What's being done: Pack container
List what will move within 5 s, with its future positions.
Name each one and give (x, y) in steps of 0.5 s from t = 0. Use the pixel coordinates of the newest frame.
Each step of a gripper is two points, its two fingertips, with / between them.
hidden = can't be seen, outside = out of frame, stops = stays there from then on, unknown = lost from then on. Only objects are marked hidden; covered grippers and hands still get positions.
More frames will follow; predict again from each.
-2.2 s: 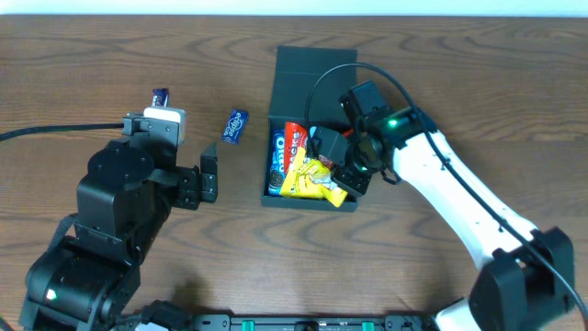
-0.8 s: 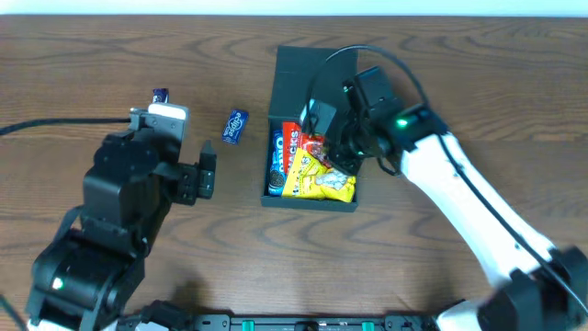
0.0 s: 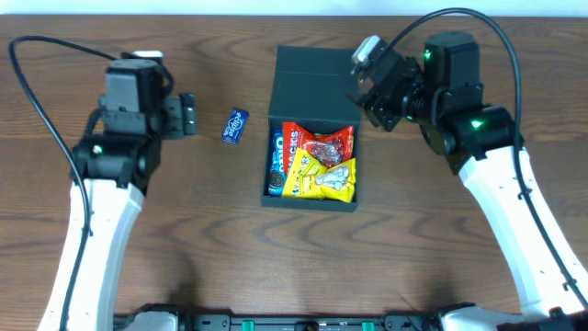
dark blue chocolate bar: hidden (156, 117) (156, 117) (156, 117) (155, 117) (157, 102) (193, 81) (252, 108) (274, 141) (275, 158) (273, 164)
left gripper: (119, 99)/(191, 97) (112, 105)/(165, 99) (127, 113)/(173, 110) (141, 120)/(176, 119) (148, 119)/(165, 120) (149, 109)/(167, 110) (181, 94)/(202, 96) (239, 112)/(259, 118) (264, 145)/(284, 149) (266, 154)/(290, 157) (246, 129)/(275, 133)
right gripper: (348, 96)/(371, 121) (345, 131)/(377, 156) (357, 175)/(373, 188) (364, 207)/(368, 211) stops

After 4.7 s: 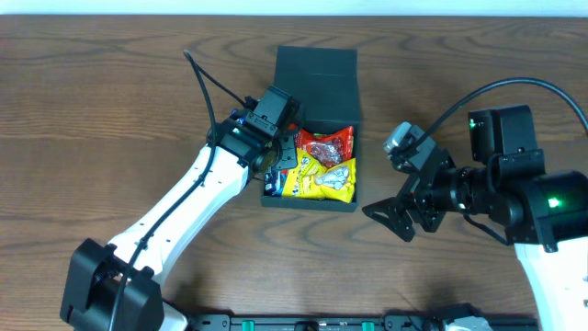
blue Eclipse gum pack: (235, 126) hidden (235, 126) (235, 126) (235, 126) (234, 126) hidden (230, 99) (280, 123) (313, 144) (319, 158)
left gripper: (265, 154)/(291, 158) (234, 111)/(264, 117) (201, 99)/(234, 103) (211, 113)/(241, 118) (218, 123)/(247, 129) (220, 124)/(245, 131) (223, 124)/(243, 130) (217, 108)/(236, 112) (269, 136)/(283, 128) (304, 159)/(314, 141) (316, 171)/(323, 150)

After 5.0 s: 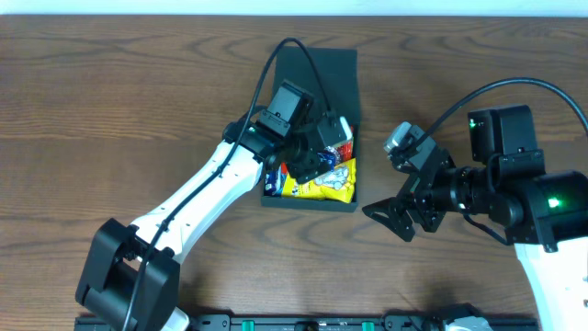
left gripper: (316, 171)/(323, 150) (272, 127)/(283, 103) (230, 104)/(240, 76) (233, 92)/(240, 66) (242, 84)/(247, 62) (252, 74)/(253, 64) (260, 84)/(260, 79) (263, 89)/(263, 85) (268, 93)/(268, 89) (269, 91)/(269, 87) (267, 80)/(267, 76)
right gripper: (362, 209)/(365, 211) (362, 209)/(365, 211) (361, 198)/(363, 201) (370, 156)/(372, 160) (388, 120)/(389, 125) (384, 117)/(385, 120) (370, 114)/(371, 117) (363, 108)/(364, 111) (359, 106)/(360, 109) (356, 100)/(357, 104) (355, 89)/(356, 95)

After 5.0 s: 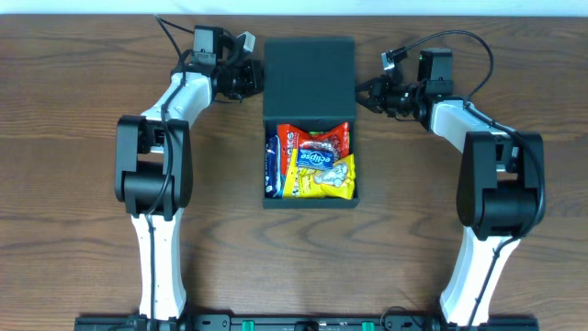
dark green box with hinged lid: (310, 122) (311, 119) (314, 113) (314, 113) (315, 117) (314, 134) (312, 150) (311, 164) stops
left gripper: (267, 80)/(267, 76) (267, 71)/(267, 68) (271, 69)/(271, 65) (271, 69)/(271, 65) (269, 67)/(269, 63) (269, 60)/(269, 56) (269, 47)/(269, 43) (265, 46)/(265, 42) (249, 89)/(249, 86) (238, 130)/(238, 126) (231, 190)/(231, 186)
right gripper: (355, 89)/(356, 95) (356, 89)/(357, 94) (361, 89)/(361, 94) (363, 84)/(363, 88) (365, 86)/(365, 91) (365, 94)/(365, 99) (368, 87)/(368, 91) (373, 85)/(373, 89) (386, 111)/(387, 115) (404, 160)/(405, 165) (413, 230)/(413, 235)

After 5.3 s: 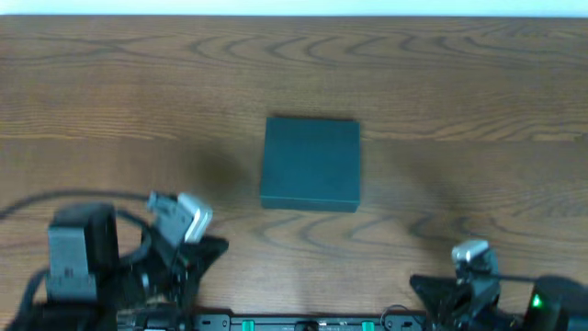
left gripper: (228, 246)/(228, 242) (232, 279)/(231, 276) (220, 307)/(236, 278) (208, 329)/(238, 279) (164, 262)/(234, 256) (134, 210)/(208, 210) (132, 214)/(204, 209) (130, 218)/(200, 208) stops
right gripper: (410, 278)/(411, 282) (407, 298)/(399, 305) (416, 295)/(391, 312) (424, 292)/(384, 317) (424, 292)/(384, 317) (424, 292)/(384, 317) (424, 292)/(384, 317) (424, 292)/(384, 317) (426, 287)/(385, 311) (439, 258)/(392, 282) (452, 229)/(400, 253)

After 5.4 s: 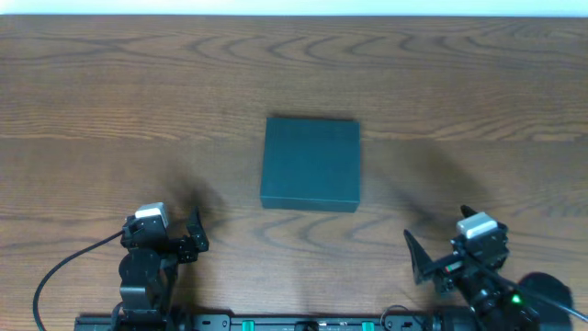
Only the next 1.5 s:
right gripper: (462, 206)/(405, 230) (451, 215)/(390, 229) stops

